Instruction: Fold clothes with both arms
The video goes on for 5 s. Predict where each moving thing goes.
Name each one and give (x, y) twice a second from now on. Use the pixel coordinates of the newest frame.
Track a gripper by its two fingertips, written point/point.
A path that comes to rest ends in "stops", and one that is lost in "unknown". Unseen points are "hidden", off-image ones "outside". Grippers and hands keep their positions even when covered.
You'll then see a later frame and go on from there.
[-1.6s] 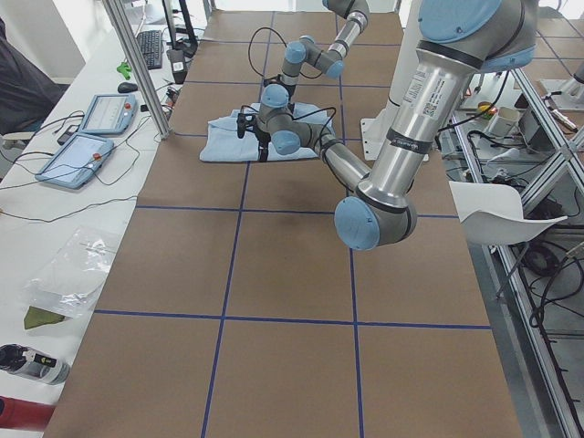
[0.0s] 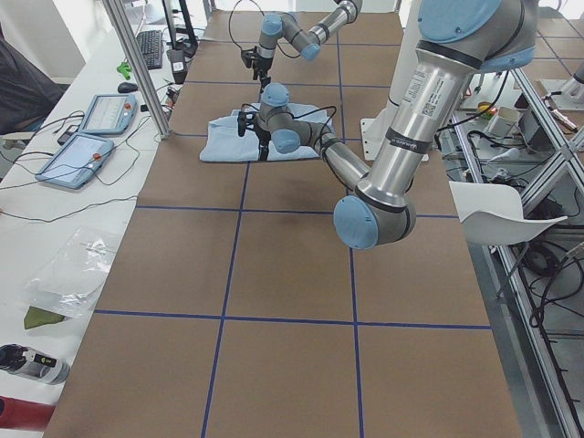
robot's left gripper: (261, 160)/(261, 140) (261, 160)/(261, 140) (261, 160)/(261, 141) (261, 161)/(261, 141) (262, 161)/(262, 141) (261, 162)/(262, 142) (265, 160)/(265, 140) (294, 145)/(291, 125) (322, 147)/(317, 130) (335, 152)/(330, 137) (336, 154)/(332, 142)
robot's right gripper: (264, 92)/(257, 80) (257, 102)/(249, 89) (259, 117)/(251, 104) (265, 122)/(256, 109) (261, 117)/(253, 104) (252, 101)/(244, 87) (253, 93)/(245, 81) (273, 83)/(267, 74) (284, 79)/(281, 72) stops

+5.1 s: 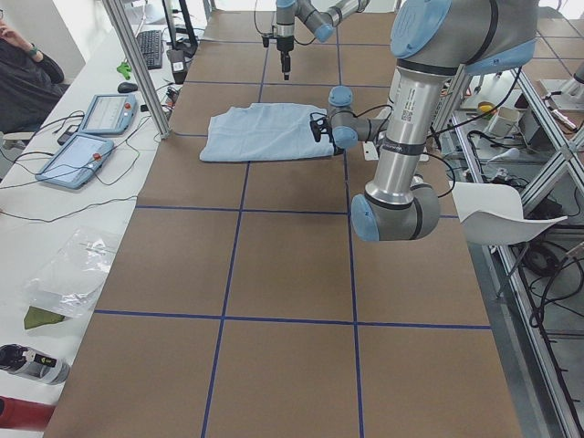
robot's left gripper: (336, 155)/(332, 143) (335, 154)/(332, 145) (333, 153)/(331, 148) (329, 148)/(329, 147) (324, 147)/(324, 146) stops
robot's right gripper: (287, 80)/(285, 73) (288, 80)/(285, 73) (288, 80)/(286, 73) (294, 86)/(295, 79) (311, 104)/(316, 96) (320, 113)/(328, 104) (319, 118)/(327, 108) (321, 120)/(330, 109) (323, 121)/(331, 110) (325, 121)/(330, 114) (326, 121)/(330, 115)

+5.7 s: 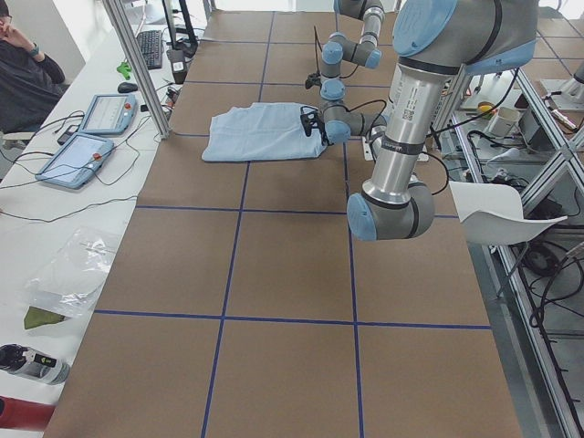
light blue shirt: (266, 132) (273, 131) (281, 130) (298, 129) (303, 129) (298, 129) (293, 129) (290, 130) stops
robot's left gripper: (324, 144)/(324, 144) (325, 140)/(325, 140) (338, 130)/(338, 130) (362, 118)/(362, 117) (353, 112)/(353, 112) (313, 120)/(313, 120) (286, 132)/(286, 131) (271, 135)/(271, 135) (263, 140)/(263, 140) (263, 142)/(262, 138) (257, 149)/(254, 130)
robot's right gripper: (327, 118)/(327, 118) (326, 113)/(326, 112) (338, 101)/(338, 101) (357, 87)/(357, 86) (340, 82)/(340, 82) (313, 85)/(313, 85) (296, 95)/(296, 95) (284, 98)/(284, 97) (275, 103)/(275, 103) (270, 105)/(272, 103) (261, 102)/(270, 94)

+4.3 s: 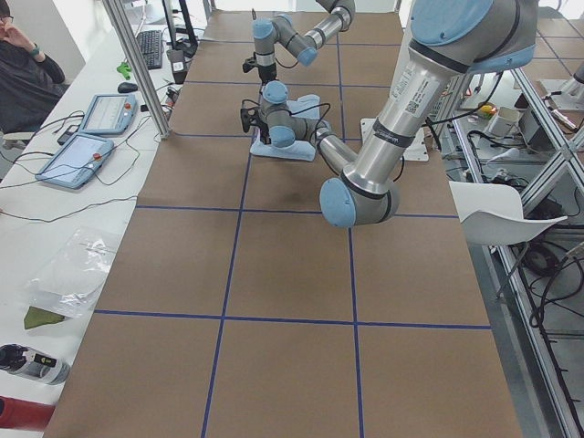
clear bottle with black cap: (34, 364) (34, 364) (34, 364) (34, 364) (34, 364) (34, 364) (34, 364) (34, 364) (30, 365) (20, 366) hidden
robot's left gripper: (263, 140)/(263, 140) (261, 145)/(259, 134) (253, 153)/(250, 133) (234, 176)/(237, 155) (209, 225)/(221, 203) (202, 300)/(221, 273) (203, 330)/(223, 300) (209, 333)/(227, 303) (228, 309)/(240, 278) (237, 308)/(247, 277) (238, 309)/(248, 278)
robot's right gripper: (272, 105)/(273, 104) (265, 104)/(271, 99) (256, 95)/(265, 87) (251, 65)/(255, 57) (254, 33)/(254, 22) (269, 17)/(266, 8) (279, 11)/(277, 2) (285, 9)/(283, 1) (286, 11)/(286, 4) (287, 12)/(288, 5) (292, 11)/(292, 5)

